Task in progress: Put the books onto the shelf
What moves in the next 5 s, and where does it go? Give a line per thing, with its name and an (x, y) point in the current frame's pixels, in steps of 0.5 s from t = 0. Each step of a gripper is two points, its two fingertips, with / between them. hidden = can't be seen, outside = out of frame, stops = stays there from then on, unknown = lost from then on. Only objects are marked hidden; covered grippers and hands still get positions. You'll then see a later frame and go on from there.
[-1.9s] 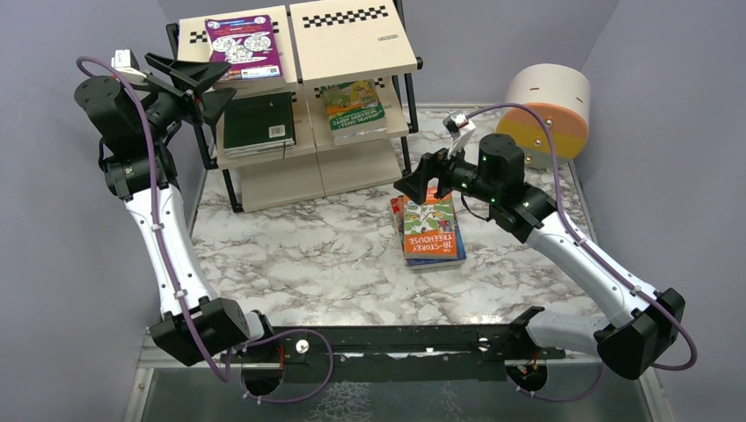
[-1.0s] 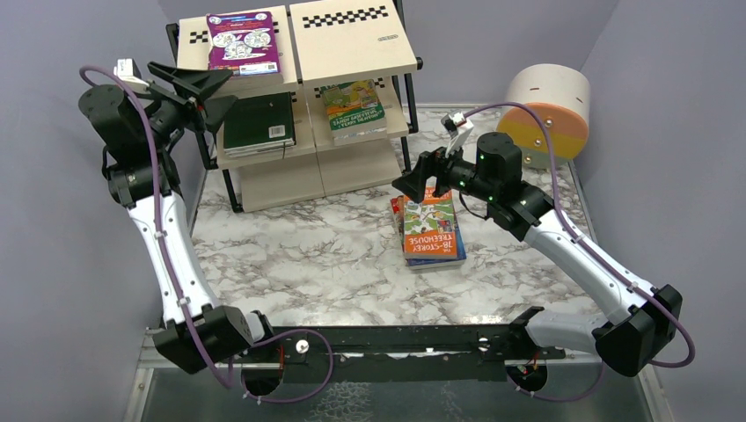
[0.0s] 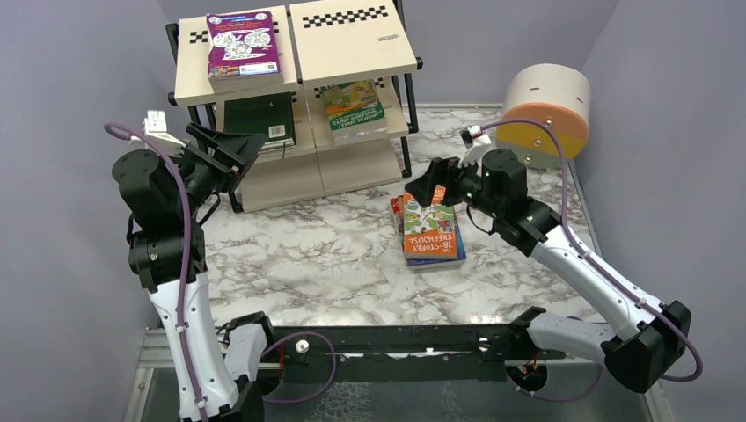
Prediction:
robot's left gripper: (258, 151)/(265, 136) (339, 142)/(352, 131) (385, 210)/(404, 208) (375, 237)/(401, 231) (392, 233)/(417, 228) (389, 247)/(411, 241) (396, 248)/(417, 241) (397, 246)/(417, 238) (397, 250)/(414, 241) (402, 247)/(415, 238) (403, 239)/(406, 236)
robot's right gripper: (407, 185)/(435, 178) (420, 184)/(452, 179) (443, 183)/(478, 185) (441, 226)/(473, 227) (441, 229)/(473, 229) (434, 246)/(465, 247) (430, 246)/(459, 247) (426, 246)/(455, 247) (420, 244)/(447, 243) (415, 244)/(441, 243) (415, 243)/(440, 242)

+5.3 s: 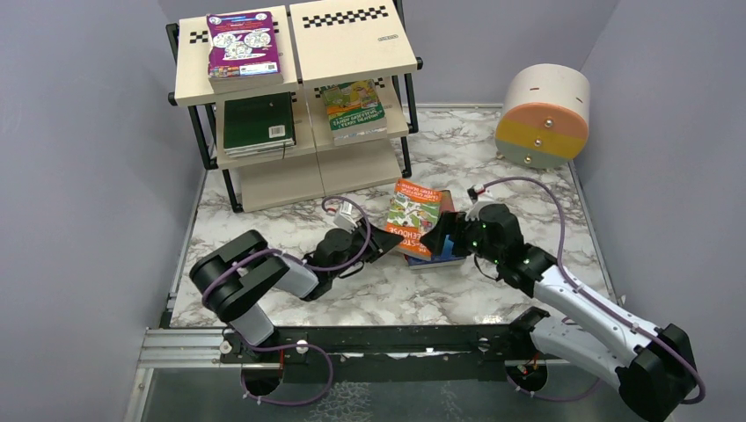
orange Treehouse book: (411, 219) (427, 212) (480, 219) (490, 175) (462, 107) (363, 34) (305, 16) (338, 13) (266, 6) (230, 20) (241, 37)
robot's left gripper: (399, 239)/(402, 237) (411, 233)/(415, 231) (456, 238)/(462, 237) (486, 201)/(493, 202) (419, 99)/(426, 97) (327, 35)/(334, 29) (273, 24)/(280, 16) (320, 12)/(327, 5) (231, 3)/outside (206, 31)/(206, 22) (219, 54)/(218, 45)
robot's right gripper: (422, 237)/(449, 235) (439, 221)/(471, 221) (472, 188)/(509, 193) (506, 158)/(545, 166) (518, 166)/(558, 174) (506, 173)/(546, 179) (488, 180)/(527, 182) (485, 185)/(523, 186) (478, 187)/(515, 187) stops

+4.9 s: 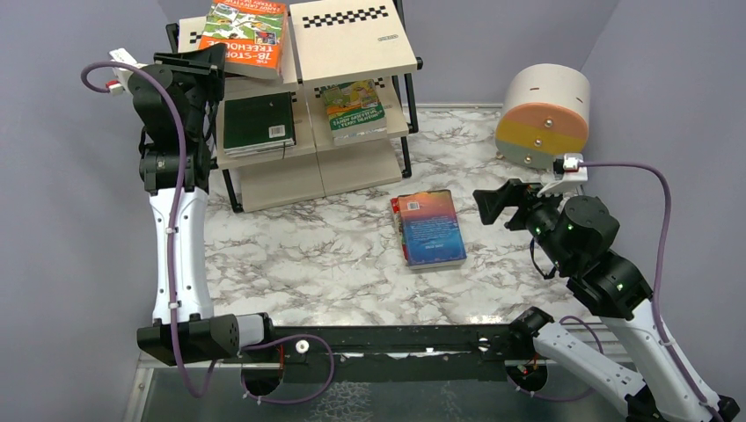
orange Treehouse book: (242, 36) (234, 41) (228, 45) stops
robot's left gripper: (220, 53)/(220, 45) (213, 62)/(211, 53) (205, 66)/(203, 57) (208, 84)/(204, 67) (212, 94)/(203, 58) (215, 110)/(212, 73) (248, 113)/(247, 82) (246, 101)/(245, 71) (247, 95)/(245, 65) (247, 90)/(245, 59) (247, 86)/(245, 55)
robot's right gripper: (476, 189)/(513, 189) (474, 193)/(510, 191) (472, 193)/(507, 191) (470, 195)/(505, 193) (460, 195)/(493, 191) (409, 169)/(434, 153) (409, 171)/(433, 153) (414, 184)/(439, 166) (421, 191)/(446, 174) stops

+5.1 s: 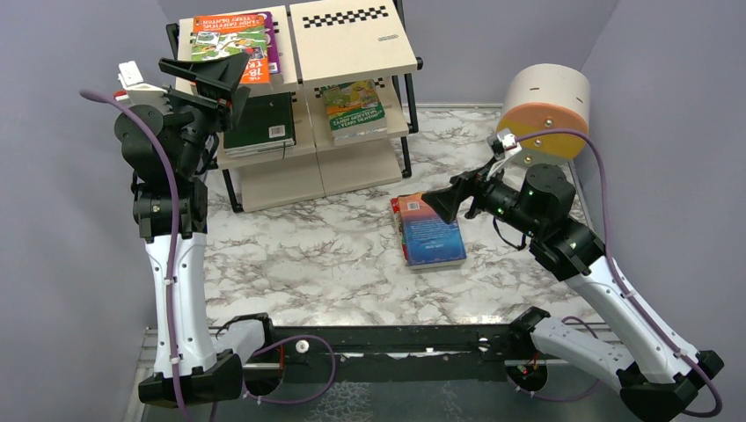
robot's left gripper: (246, 85)/(244, 53) (243, 83)/(241, 52) (238, 80)/(236, 47) (232, 73)/(229, 40) (227, 80)/(224, 47) (226, 94)/(228, 77) (212, 91)/(223, 78) (209, 109)/(227, 97) (210, 109)/(229, 98) (210, 106)/(228, 95) (208, 104)/(227, 93)
robot's right gripper: (424, 194)/(449, 178) (424, 194)/(450, 179) (424, 196)/(450, 181) (423, 197)/(449, 182) (423, 202)/(449, 188) (427, 205)/(452, 189) (428, 208)/(453, 191) (426, 211)/(451, 195) stops

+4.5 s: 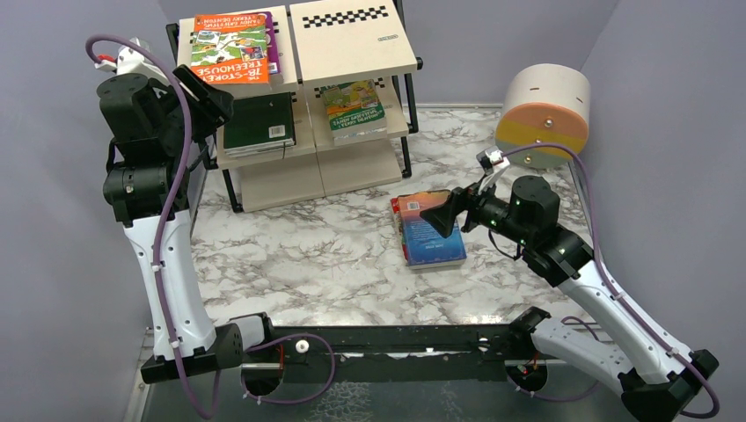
robot's left gripper: (209, 106)/(228, 95) (208, 104)/(227, 92) (208, 98)/(226, 87) (208, 95)/(227, 83) (213, 92)/(230, 80) (216, 90)/(232, 78) (216, 89)/(233, 77) (216, 89)/(233, 77) (233, 129)/(248, 118) (303, 193)/(314, 184) (372, 231)/(391, 226)
robot's right gripper: (422, 211)/(447, 196) (421, 210)/(446, 196) (420, 209)/(446, 195) (420, 209)/(445, 195) (420, 209)/(446, 195) (420, 208)/(446, 195) (420, 208)/(446, 195) (419, 208)/(445, 195) (420, 207)/(447, 194) (424, 221)/(455, 219) (448, 223)/(480, 230)

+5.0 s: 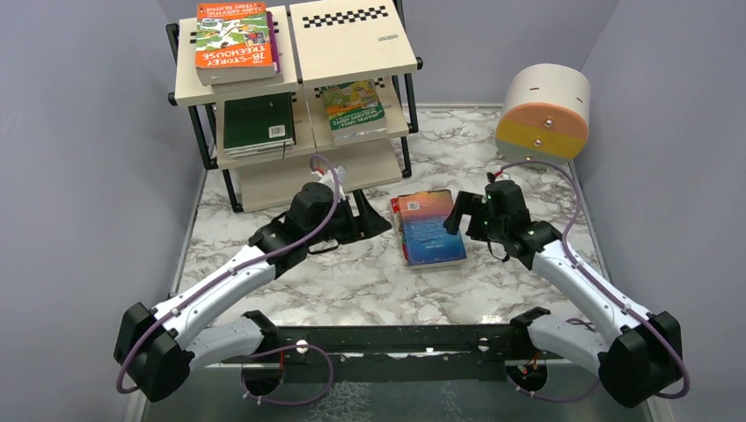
blue sunset gradient book: (431, 228) (431, 228) (431, 228) (434, 227) (441, 224) (446, 222) (448, 221) (450, 220) stops
robot's left gripper: (371, 230)/(389, 225) (395, 247)/(415, 242) (403, 246)/(423, 241) (410, 241)/(430, 236) (416, 237)/(437, 232) (423, 238)/(443, 234) (430, 241)/(449, 236) (431, 243)/(450, 238) (432, 244)/(450, 239) stops
robot's right gripper: (446, 222)/(478, 228) (451, 243)/(477, 252) (449, 244)/(473, 255) (453, 241)/(475, 252) (458, 244)/(478, 259) (455, 244)/(472, 258) (453, 244)/(467, 259) (459, 235)/(468, 252) (460, 242)/(470, 262) (459, 238)/(468, 258) (460, 232)/(467, 253)

